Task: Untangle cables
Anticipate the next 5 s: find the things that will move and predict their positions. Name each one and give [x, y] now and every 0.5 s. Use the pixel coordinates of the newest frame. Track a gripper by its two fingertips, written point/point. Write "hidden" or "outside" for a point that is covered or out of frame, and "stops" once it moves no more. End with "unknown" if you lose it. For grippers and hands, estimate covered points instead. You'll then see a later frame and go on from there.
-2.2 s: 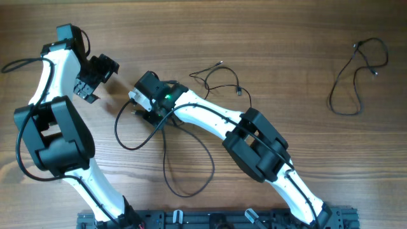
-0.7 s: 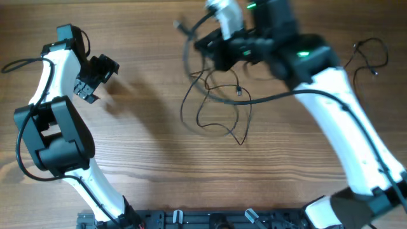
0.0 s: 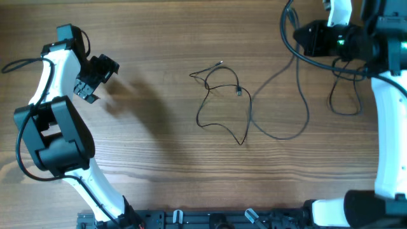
thick black cable: [286, 88] [294, 85] [301, 82] [299, 78] [296, 76] stops
robot's right gripper: [296, 37]/[296, 37] [304, 50]/[304, 50] [303, 41]/[303, 40] [299, 41]/[307, 39] [280, 50]/[301, 48] [250, 65]/[269, 67] [205, 67]/[226, 62] [185, 85]/[207, 75] [186, 84]/[208, 73] [195, 94]/[214, 85] [202, 94]/[216, 88]

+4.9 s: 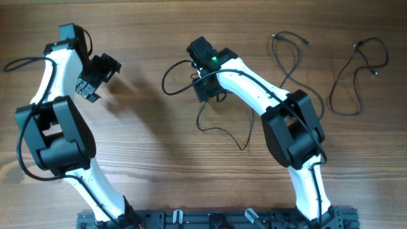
thin black cable: [225, 104] [226, 106] [227, 108] [229, 109] [229, 110] [230, 111] [227, 102] [235, 95] [278, 96] [323, 97] [337, 86]
robot's left gripper: [101, 96]/[118, 73] [101, 96]/[118, 73] [101, 96]/[118, 73] [101, 96]/[118, 73] [101, 96]/[118, 73] [101, 96]/[118, 73] [101, 96]/[118, 73] [101, 96]/[118, 73] [103, 94]/[121, 72] [123, 84]/[145, 66] [123, 83]/[145, 66]
robot's right gripper: [201, 95]/[216, 88] [210, 94]/[217, 91] [209, 97]/[220, 91] [208, 99]/[220, 92] [210, 97]/[220, 91] [213, 98]/[218, 95] [212, 95]/[213, 95] [219, 61]/[219, 61] [280, 53]/[281, 53] [339, 60]/[340, 60] [351, 52]/[351, 52]

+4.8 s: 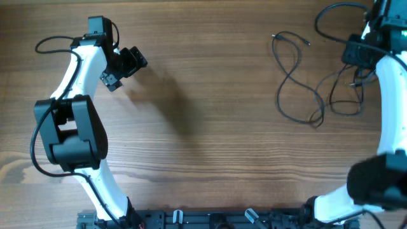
thin black cable: [340, 89] [332, 81] [329, 77] [327, 73] stops
robot's left gripper: [123, 83]/[145, 66] [123, 83]/[145, 66] [123, 83]/[145, 66] [123, 83]/[145, 66] [125, 81]/[149, 67] [136, 82]/[162, 75] [128, 83]/[156, 79] stops
robot's right gripper: [359, 55]/[359, 55] [339, 51]/[339, 52] [316, 38]/[345, 45] [286, 37]/[308, 43] [261, 62]/[283, 69] [247, 68]/[273, 72] [242, 58]/[269, 61] [240, 46]/[267, 48] stops

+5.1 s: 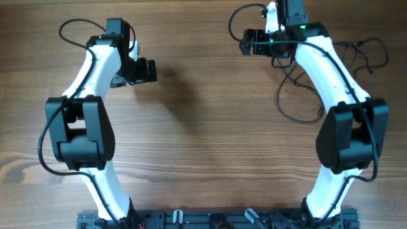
robot's right gripper: [240, 46]/[267, 48] [255, 16]/[288, 15] [290, 16]/[334, 7] [338, 81]/[390, 68] [365, 154]/outside [348, 161]/[399, 150] [348, 145]/outside [306, 121]/[352, 112] [289, 118]/[323, 115] stops

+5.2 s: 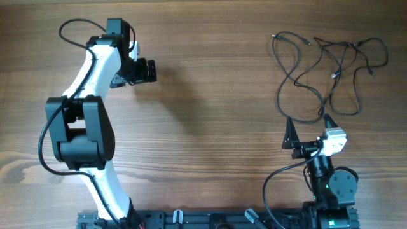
robot's left gripper: [127, 83]/[154, 79] [127, 83]/[154, 79] [127, 83]/[154, 79] [141, 76]/[170, 76] [133, 55]/[167, 56] [113, 49]/[152, 51] [128, 85]/[161, 87] [125, 100]/[153, 100] [130, 122]/[156, 120] [131, 134]/[157, 131] [128, 137]/[154, 133]

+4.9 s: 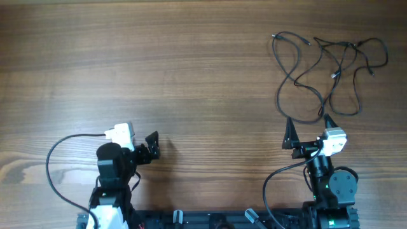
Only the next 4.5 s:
robot's left gripper: [129, 137]/[156, 133] [117, 126]/[146, 124] [106, 122]/[139, 121] stops

